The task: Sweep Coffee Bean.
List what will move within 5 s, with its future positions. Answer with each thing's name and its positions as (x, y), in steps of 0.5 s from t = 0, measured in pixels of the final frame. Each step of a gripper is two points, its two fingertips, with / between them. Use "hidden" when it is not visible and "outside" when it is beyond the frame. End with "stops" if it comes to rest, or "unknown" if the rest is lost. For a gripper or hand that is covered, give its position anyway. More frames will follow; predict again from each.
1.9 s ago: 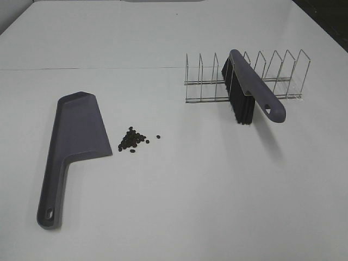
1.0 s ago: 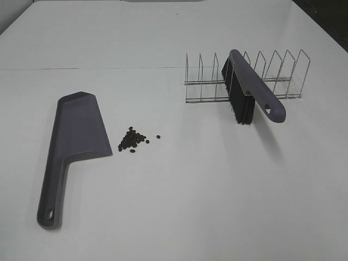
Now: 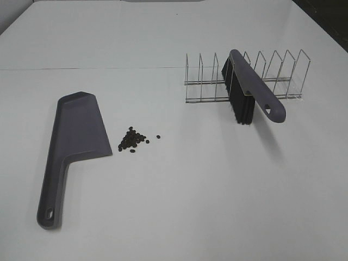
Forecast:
left gripper: outside outside outside outside outside outside outside outside (25, 166)/(73, 161) (31, 171)/(74, 166) (37, 176)/(75, 172)

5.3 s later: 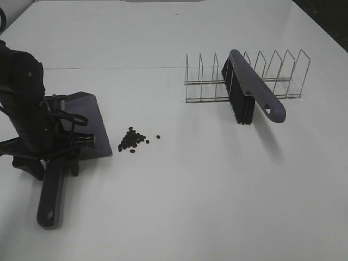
dark gray dustpan: (73, 146) (66, 149) (59, 151) (53, 152) (53, 153) (53, 154) (51, 155) (51, 156) stops
left gripper: (41, 179)/(76, 176) (33, 180)/(58, 180) (23, 181)/(41, 184) (13, 184)/(32, 188) (13, 185)/(31, 188) (12, 186)/(30, 189) (10, 188)/(28, 191) (9, 189)/(28, 192) (8, 191)/(26, 194) stops
right gripper: outside outside outside outside outside outside (301, 40)/(331, 51) (253, 33)/(293, 40) (232, 53)/(268, 54) (227, 70)/(261, 69) (227, 86)/(260, 83)

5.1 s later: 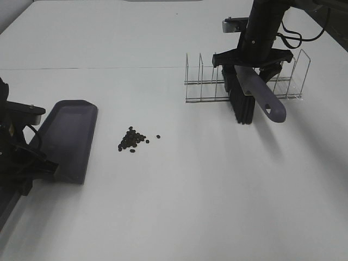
dark gray dustpan: (49, 158) (49, 158) (49, 158) (49, 158) (49, 159) (48, 159) (47, 159) (46, 158) (50, 156) (56, 154) (66, 159)
gray brush with black bristles: (249, 89) (249, 89) (250, 88) (251, 80) (263, 59) (286, 17) (313, 33) (316, 104) (291, 120) (256, 123) (207, 136)
left gripper: (7, 191)/(26, 195) (7, 191)/(26, 195) (7, 191)/(26, 195) (7, 191)/(26, 195) (7, 192)/(25, 196) (4, 193)/(22, 197) (2, 192)/(20, 196) (0, 190)/(17, 195) (3, 182)/(20, 188) (9, 176)/(26, 182) (22, 182)/(39, 188)
right gripper: (227, 90)/(260, 86) (229, 90)/(259, 86) (235, 90)/(257, 85) (240, 82)/(257, 77) (249, 62)/(269, 56) (276, 16)/(298, 11) (297, 34)/(324, 29) (300, 108)/(326, 101) (271, 123)/(296, 116) (234, 125)/(256, 119) (188, 138)/(208, 132)

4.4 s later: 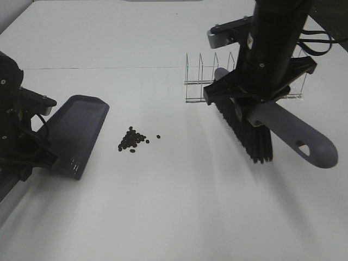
dark gray dustpan: (54, 153) (64, 158) (73, 162) (75, 164) stops
gray brush with black bristles: (266, 120) (216, 134) (173, 143) (137, 150) (124, 148) (110, 132) (122, 105) (157, 95) (142, 117) (118, 122) (101, 85)
pile of coffee beans: (133, 140) (133, 140) (130, 140) (114, 141) (93, 142) (80, 145) (78, 146) stops
left gripper: (7, 175)/(24, 181) (19, 180)/(37, 186) (30, 187)/(48, 193) (32, 189)/(50, 195) stops
right gripper: (243, 122)/(266, 116) (196, 136)/(216, 130) (156, 146)/(175, 139) (117, 153)/(137, 144) (107, 149)/(127, 141) (95, 135)/(118, 126) (109, 112)/(133, 103) (145, 103)/(166, 94) (128, 124)/(149, 115) (103, 127)/(125, 119) (88, 91)/(112, 83)

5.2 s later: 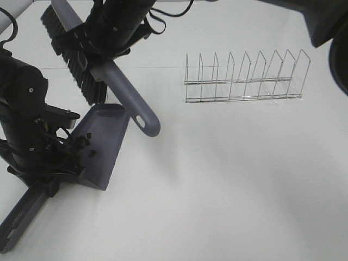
dark gray dustpan: (75, 165) (74, 164) (73, 162) (76, 159) (79, 158) stops
gray brush with black bristles: (96, 64) (145, 31) (208, 16) (273, 51) (313, 95) (302, 111) (284, 109) (275, 103) (268, 97) (261, 88) (260, 87)
left gripper: (33, 190)/(51, 197) (34, 191)/(52, 197) (35, 192)/(54, 196) (40, 191)/(59, 195) (43, 190)/(62, 194) (45, 190)/(65, 193) stops
right gripper: (84, 71)/(109, 63) (127, 31)/(154, 23) (185, 10)/(213, 3) (249, 54)/(279, 45) (294, 98)/(320, 92) (285, 112)/(310, 106) (268, 110)/(290, 105) (261, 105)/(281, 100) (256, 100)/(275, 95) (250, 89)/(268, 86) (250, 87)/(268, 84)

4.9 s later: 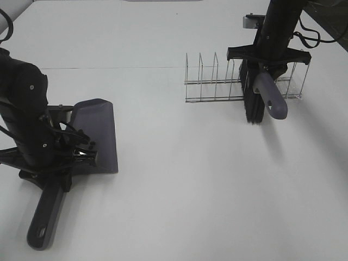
dark gray dustpan: (80, 157) (80, 157) (80, 158) (81, 157) (88, 142) (94, 141) (95, 143) (93, 143) stops
pile of coffee beans: (77, 142) (77, 143) (77, 144) (77, 143) (84, 131) (90, 133) (91, 135) stops
left gripper: (46, 189)/(67, 192) (46, 190)/(67, 193) (46, 191)/(67, 194) (47, 190)/(68, 193) (56, 175)/(77, 177) (62, 170)/(82, 173) (55, 171)/(86, 174) (36, 160)/(79, 165) (22, 150)/(70, 155) outside outside
right gripper: (250, 88)/(268, 84) (249, 86)/(268, 83) (237, 77)/(271, 77) (248, 29)/(289, 33) (281, 22)/(328, 25) (310, 42)/(347, 46) (320, 50)/(347, 55) (325, 57)/(347, 63) (328, 64)/(347, 71) outside outside

